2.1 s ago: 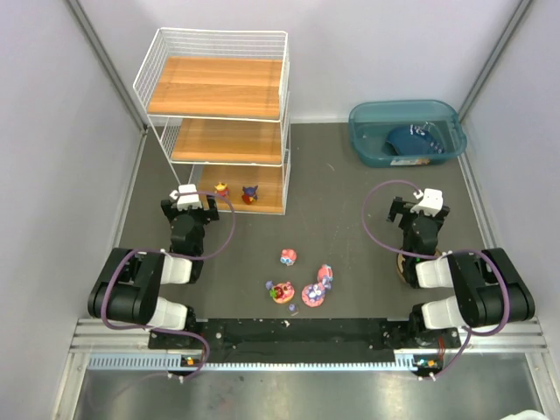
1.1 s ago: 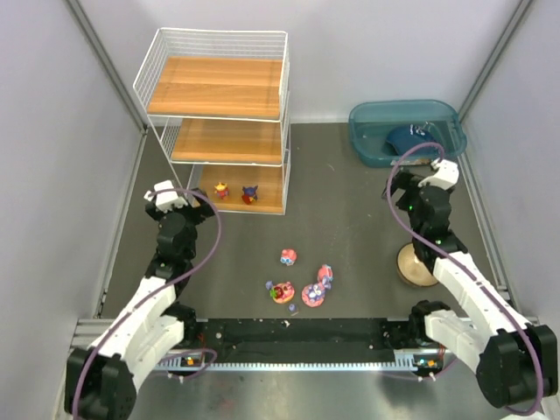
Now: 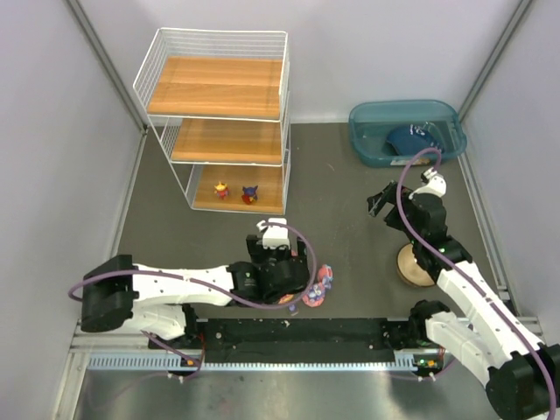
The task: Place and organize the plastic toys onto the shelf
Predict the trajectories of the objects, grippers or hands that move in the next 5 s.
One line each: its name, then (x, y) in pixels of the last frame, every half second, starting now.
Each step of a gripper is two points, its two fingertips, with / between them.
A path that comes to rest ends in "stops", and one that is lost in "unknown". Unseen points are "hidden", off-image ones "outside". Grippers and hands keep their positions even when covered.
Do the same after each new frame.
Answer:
robot's left gripper: (268, 244)/(299, 245) (271, 255)/(301, 256) (274, 258)/(301, 259) (275, 259)/(301, 261) (276, 259)/(302, 261) (278, 260)/(301, 261) (280, 260)/(299, 261) (285, 260)/(294, 261) stops

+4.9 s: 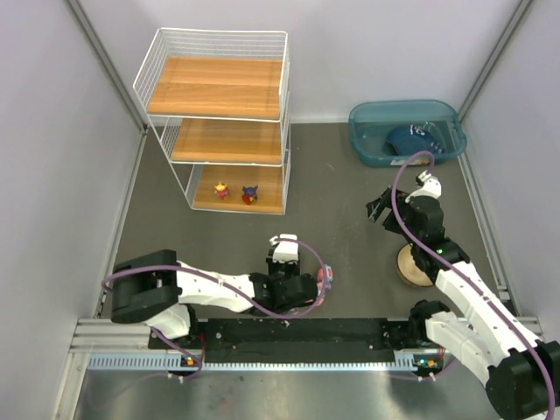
pink bunny figurine: hidden hidden (281, 244) (262, 210) (241, 172) (248, 110) (251, 82) (249, 79) (251, 81) (252, 85) (252, 86)
robot's left gripper: (284, 259)/(293, 259) (284, 256)/(294, 257) (272, 247)/(281, 250) (258, 233)/(268, 237) (231, 177)/(243, 181) (240, 108)/(252, 113) (234, 75)/(246, 79) (235, 81)/(245, 84) (239, 84)/(250, 87) (238, 88)/(248, 90) (239, 89)/(249, 92)

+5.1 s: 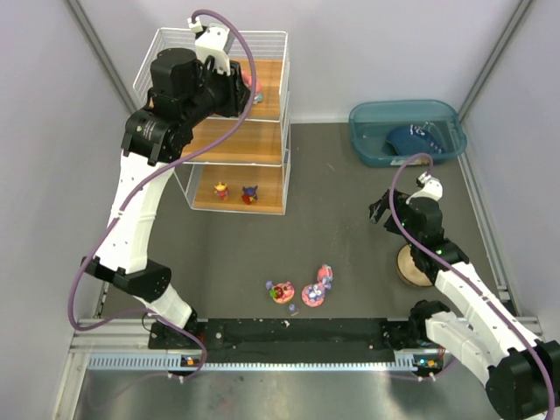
robot's left gripper: (238, 89)/(249, 92) (239, 90)/(249, 92) (239, 90)/(250, 93) (239, 90)/(250, 93) (237, 88)/(252, 92) (235, 87)/(253, 92) (218, 92)/(242, 100) (201, 145)/(233, 155) (245, 227)/(268, 246) (268, 253)/(284, 280) (279, 262)/(292, 290)

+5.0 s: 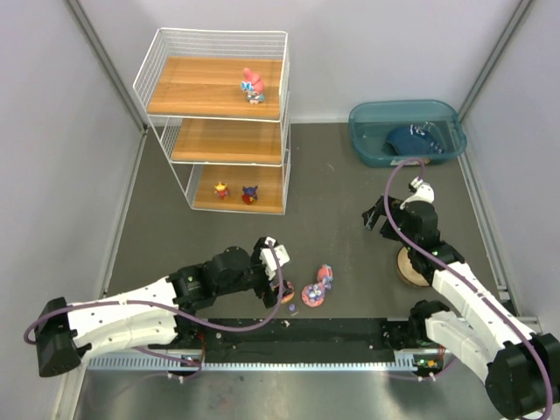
pink strawberry tart toy: (282, 292) (282, 292) (282, 293) (285, 295) (286, 295) (284, 281) (286, 272) (289, 264) stops
robot's left gripper: (280, 262)/(292, 290) (283, 274)/(294, 300) (280, 283)/(292, 301) (284, 288)/(290, 295) (284, 287)/(290, 294) (281, 271)/(289, 277) (289, 255)/(295, 259) (282, 248)/(297, 258) (276, 258)/(291, 269) stops

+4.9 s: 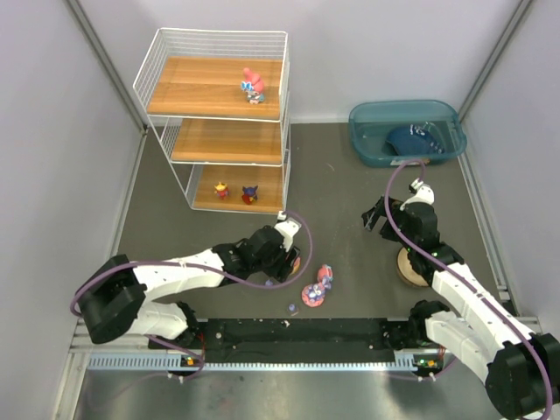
pink strawberry tart toy: (289, 264) (289, 264) (290, 263) (286, 260) (258, 205) (255, 181) (254, 161) (254, 141) (257, 142) stops
robot's left gripper: (277, 258)/(291, 269) (280, 259)/(292, 268) (284, 259)/(292, 265) (279, 258)/(286, 264) (248, 206)/(259, 209) (220, 170)/(232, 172) (234, 156)/(245, 159) (244, 144)/(254, 146) (247, 143)/(258, 145) stops

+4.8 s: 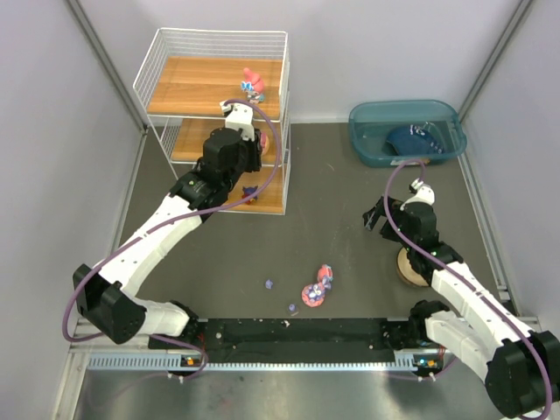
robot's left gripper: (249, 146)/(259, 147) (248, 146)/(258, 148) (246, 145)/(260, 147) (243, 142)/(261, 145) (230, 154)/(256, 159) (254, 212)/(277, 228) (288, 251)/(306, 273) (303, 272)/(319, 297) (303, 280)/(319, 304) (308, 282)/(323, 303) (312, 286)/(322, 301)
robot's right gripper: (364, 215)/(390, 223) (364, 215)/(391, 223) (364, 215)/(391, 223) (364, 215)/(391, 223) (364, 215)/(391, 224) (363, 217)/(389, 225) (360, 230)/(385, 237) stops

